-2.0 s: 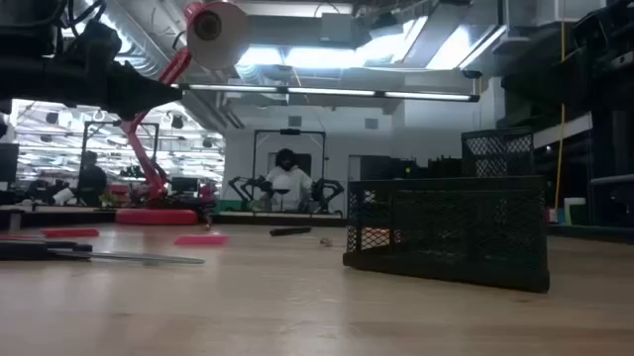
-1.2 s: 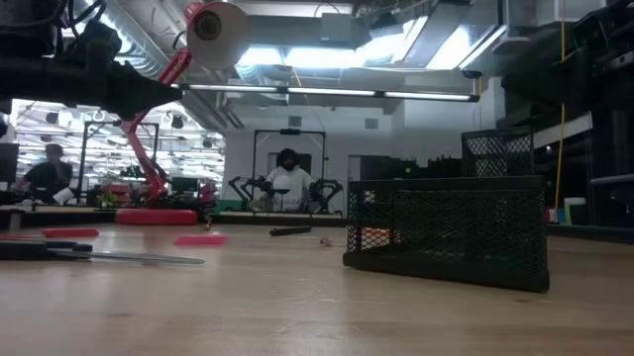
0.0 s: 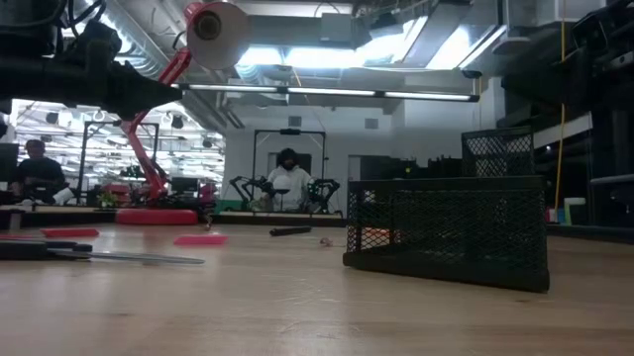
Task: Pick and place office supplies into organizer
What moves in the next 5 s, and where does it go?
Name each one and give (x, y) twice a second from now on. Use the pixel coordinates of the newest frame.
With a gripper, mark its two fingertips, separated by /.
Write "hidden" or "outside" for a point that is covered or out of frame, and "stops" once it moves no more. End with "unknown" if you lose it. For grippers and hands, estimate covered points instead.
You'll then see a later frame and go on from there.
robot's left gripper: (182, 96)/(182, 96) (182, 96)/(182, 96) (182, 96)/(182, 96) (182, 96)/(182, 96) (182, 96)/(182, 96) (182, 96)/(182, 96) (180, 94)/(180, 94) (184, 95)/(184, 95) (198, 94)/(198, 94) stops
robot's right gripper: (498, 82)/(497, 83) (498, 82)/(497, 83) (498, 82)/(497, 83) (498, 82)/(497, 83) (498, 82)/(497, 83) (498, 82)/(497, 83) (498, 72)/(497, 73) (482, 76)/(482, 76) (454, 100)/(454, 100) (448, 135)/(448, 135) (447, 165)/(447, 165)

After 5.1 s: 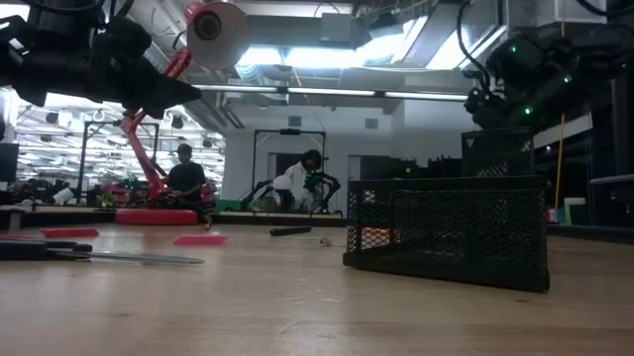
robot's left gripper: (201, 94)/(201, 94) (202, 99)/(202, 99) (202, 102)/(202, 102) (202, 107)/(202, 107) stops
robot's right gripper: (450, 172)/(450, 172) (456, 178)/(458, 178) (456, 199)/(464, 199) (445, 207)/(451, 206) (447, 212)/(452, 211) (446, 222)/(450, 220) (446, 223)/(450, 221) (444, 228)/(448, 224) (450, 229)/(452, 226) (449, 228)/(450, 225) (441, 234)/(441, 232)

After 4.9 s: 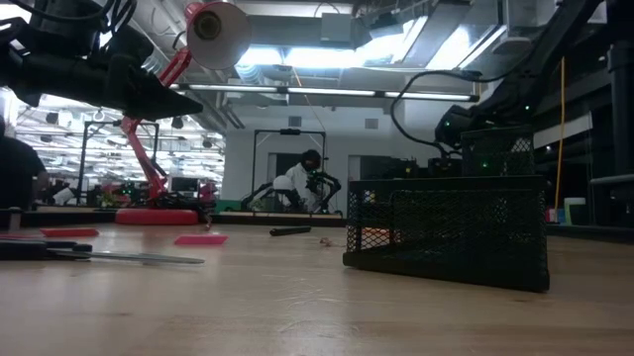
robot's right gripper: (444, 234)/(444, 231) (442, 233)/(444, 231) (447, 231)/(448, 229) (448, 231)/(448, 229) (446, 229)/(446, 229) (444, 229)/(445, 228) (438, 222)/(438, 222) (422, 200)/(423, 200) (404, 169)/(405, 170) (408, 151)/(408, 153) (418, 140)/(418, 144)

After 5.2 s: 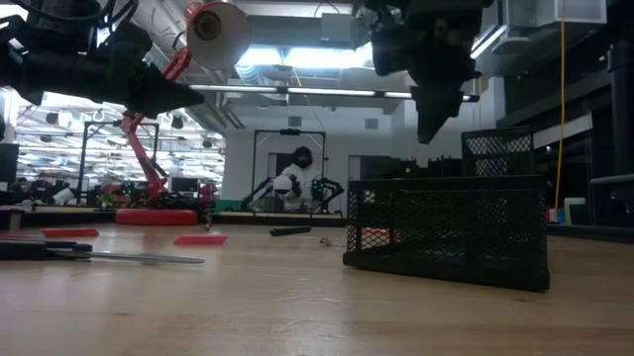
robot's right gripper: (417, 136)/(418, 141) (406, 125)/(406, 129) (403, 129)/(403, 132) (420, 164)/(420, 166) (434, 193)/(434, 194) (427, 201)/(427, 202) (431, 209)/(431, 210) (431, 209)/(431, 210) (435, 192)/(433, 196) (390, 126)/(388, 130) (370, 131)/(370, 132)

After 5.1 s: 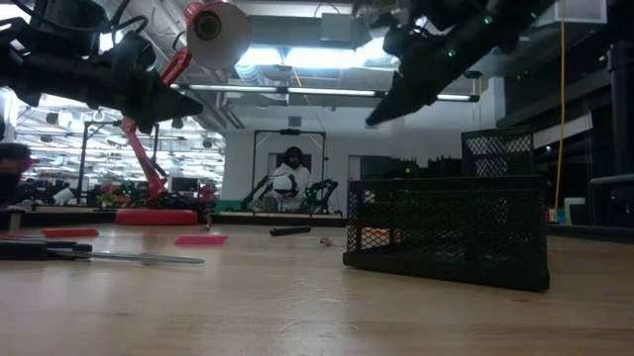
robot's left gripper: (203, 109)/(203, 109) (203, 105)/(203, 105) (218, 120)/(218, 120) (219, 113)/(219, 112) (211, 137)/(212, 137) (205, 143)/(217, 141) (198, 177)/(214, 175) (206, 211)/(222, 210) (195, 226)/(211, 228) (186, 230)/(200, 233) (190, 233)/(195, 234)
robot's right gripper: (364, 122)/(364, 122) (372, 127)/(372, 127) (379, 132)/(379, 132) (382, 135)/(382, 135) (386, 138)/(386, 138) stops

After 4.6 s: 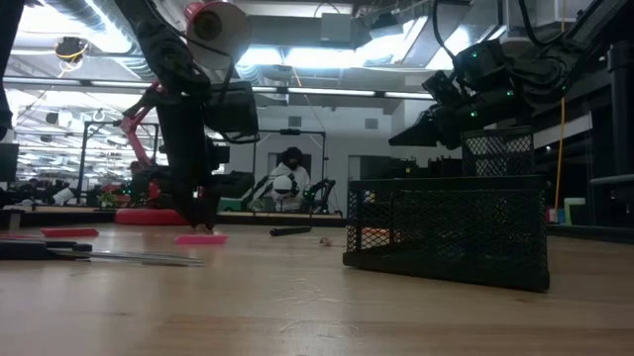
orange pencil: (208, 227) (214, 227) (206, 227) (198, 228) (195, 228) (195, 228) (195, 226) (196, 225) (225, 198) (280, 152) (333, 96)
robot's left gripper: (186, 231)/(199, 234) (191, 233)/(194, 234) (178, 234)/(181, 235) (173, 231)/(175, 232) (165, 235)/(171, 237) (167, 236)/(172, 237) (168, 236)/(172, 237) (173, 230)/(175, 231) (191, 200)/(192, 200) (267, 165)/(268, 165) (316, 116)/(317, 116)
robot's right gripper: (386, 140)/(386, 139) (386, 140)/(386, 139) (387, 140)/(387, 140) (387, 141)/(387, 141) (387, 142)/(387, 142) (387, 142)/(387, 142) (387, 142)/(387, 142) (387, 142)/(387, 142) (387, 142)/(387, 142) (385, 129)/(385, 129) (387, 79)/(382, 82)

